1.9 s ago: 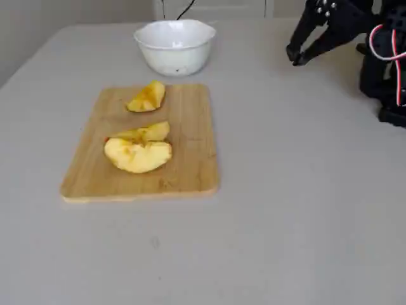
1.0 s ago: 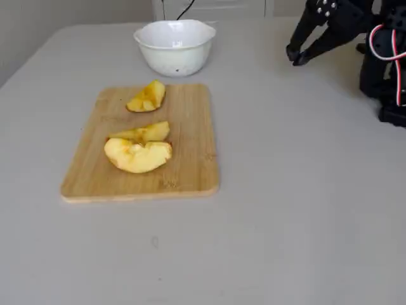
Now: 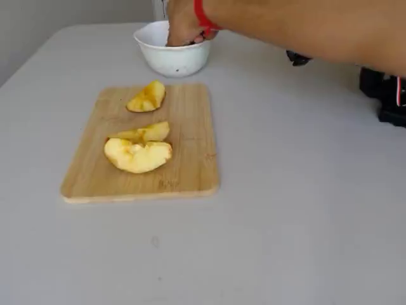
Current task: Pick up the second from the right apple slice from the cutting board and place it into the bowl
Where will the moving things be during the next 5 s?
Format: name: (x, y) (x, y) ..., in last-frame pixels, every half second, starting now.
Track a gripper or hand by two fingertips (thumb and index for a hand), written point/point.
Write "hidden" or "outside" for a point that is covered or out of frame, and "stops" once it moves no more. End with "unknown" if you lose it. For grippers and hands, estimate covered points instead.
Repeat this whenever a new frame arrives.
apple slice with brown bruise: hidden (123, 72) (131, 89) (139, 106) (144, 116) (144, 116) (144, 116) (150, 78) (155, 39) (161, 0) hidden
black robot gripper: (291, 60)/(295, 65) (291, 60)/(295, 65) (289, 65)/(293, 69) (287, 70)/(291, 74) (282, 67)/(285, 70) (176, 60)/(204, 52) (136, 120)/(169, 104) outside outside outside (174, 20)/(176, 17)
human hand: (170, 58)/(175, 53) (132, 88)/(121, 64) outside outside outside outside outside outside outside outside outside

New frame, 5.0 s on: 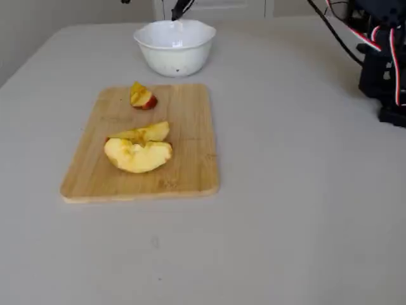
black robot gripper: (174, 20)/(176, 17) outside outside (292, 64)/(296, 69) (291, 66)/(295, 71) (290, 69)/(295, 74) stops

